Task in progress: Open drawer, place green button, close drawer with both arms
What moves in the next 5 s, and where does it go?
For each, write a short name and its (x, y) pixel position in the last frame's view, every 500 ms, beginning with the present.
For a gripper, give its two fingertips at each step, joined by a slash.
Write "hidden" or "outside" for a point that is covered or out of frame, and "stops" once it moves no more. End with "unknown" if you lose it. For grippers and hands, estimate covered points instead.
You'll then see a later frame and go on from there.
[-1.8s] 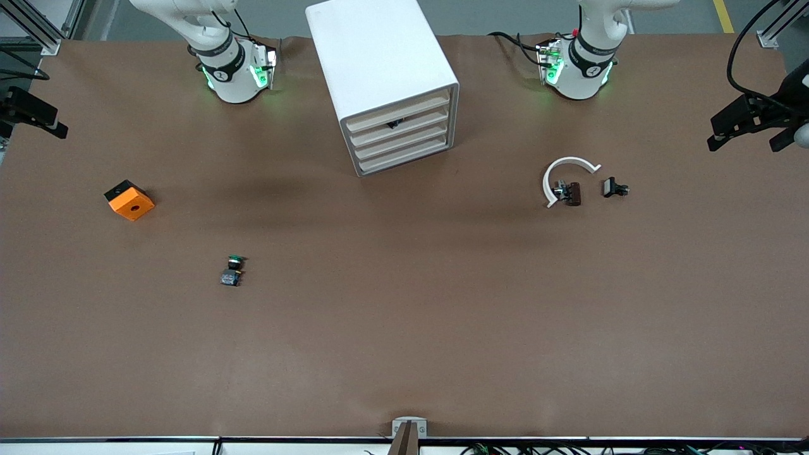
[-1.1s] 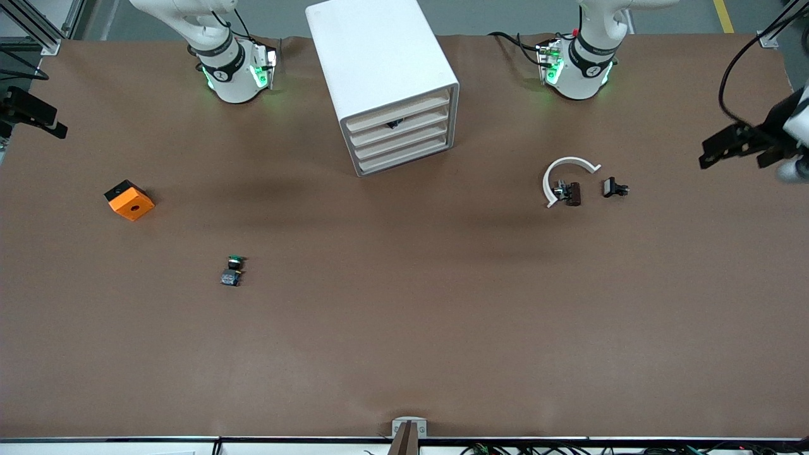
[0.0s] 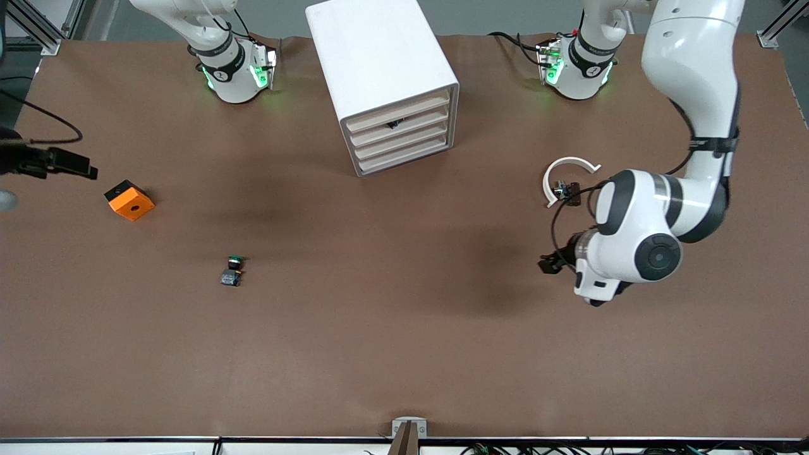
green push button: (233, 270) (233, 270) (233, 270) (233, 270) (233, 270) (233, 270) (233, 270) (233, 270) (233, 265) (266, 248) (332, 217)
white drawer: (397, 128) (397, 128) (397, 128) (397, 128) (397, 128) (397, 128) (397, 128) (397, 128) (400, 137) (404, 147) (406, 152)
robot's left gripper: (545, 258)/(575, 237) (487, 245)/(504, 214) (471, 195)/(477, 166) (455, 172)/(456, 151) (442, 156)/(442, 144) (435, 148)/(435, 136) (430, 136)/(430, 125) (430, 123)/(430, 120) (435, 131)/(435, 128) (450, 153)/(450, 148) (455, 160)/(455, 154)
robot's right gripper: (48, 173)/(95, 174) (37, 198)/(81, 202) (94, 234)/(133, 240) (153, 258)/(189, 263) (192, 277)/(225, 282) (208, 280)/(240, 283) (211, 277)/(243, 281) (223, 275)/(243, 278) (224, 273)/(237, 276) (251, 253)/(264, 259) (329, 219)/(341, 227)

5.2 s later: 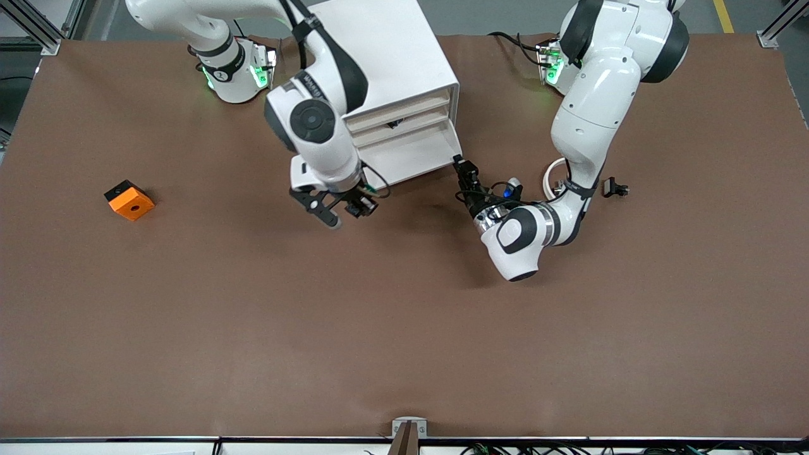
green push button: (363, 201) (378, 187) (394, 174) (405, 167) (410, 164) stops
robot's left gripper: (455, 160)/(455, 154) (461, 178)/(463, 162) (480, 204)/(487, 178) (490, 220)/(511, 191) (490, 243)/(517, 218) (483, 251)/(513, 230) (470, 263)/(504, 246) (456, 259)/(490, 243) (435, 241)/(469, 229) (418, 232)/(452, 223) (410, 204)/(444, 202)
robot's right gripper: (352, 202)/(364, 211) (384, 173)/(394, 184) (393, 164)/(402, 176) (396, 164)/(405, 175) (401, 162)/(409, 173) (405, 157)/(413, 168) (404, 156)/(414, 171) (404, 150)/(424, 175) (385, 165)/(415, 182) (343, 206)/(380, 211) (272, 243)/(312, 247)

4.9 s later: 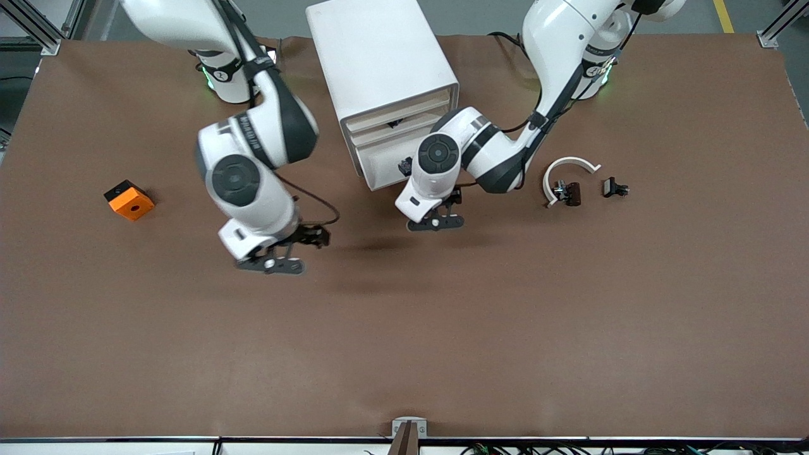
green push button: (413, 162) hidden hidden hidden hidden hidden hidden (399, 138) stops
white drawer: (406, 152) (406, 152) (403, 145) (400, 137) (397, 129) stops
robot's left gripper: (411, 208)/(445, 205) (407, 186)/(439, 184) (398, 169)/(429, 166) (391, 158)/(421, 153) (388, 155)/(418, 148) (387, 155)/(416, 147) (405, 207)/(435, 196) (469, 254)/(504, 242) (581, 227)/(622, 218) (652, 172)/(699, 172) (682, 155)/(731, 156)
robot's right gripper: (281, 240)/(320, 243) (176, 244)/(219, 245) (78, 224)/(123, 227) (63, 204)/(109, 205) (66, 189)/(112, 190) (62, 183)/(109, 184) (41, 173)/(91, 175) (18, 159)/(69, 163) (17, 155)/(69, 158) (18, 150)/(70, 151) (13, 147)/(66, 148)

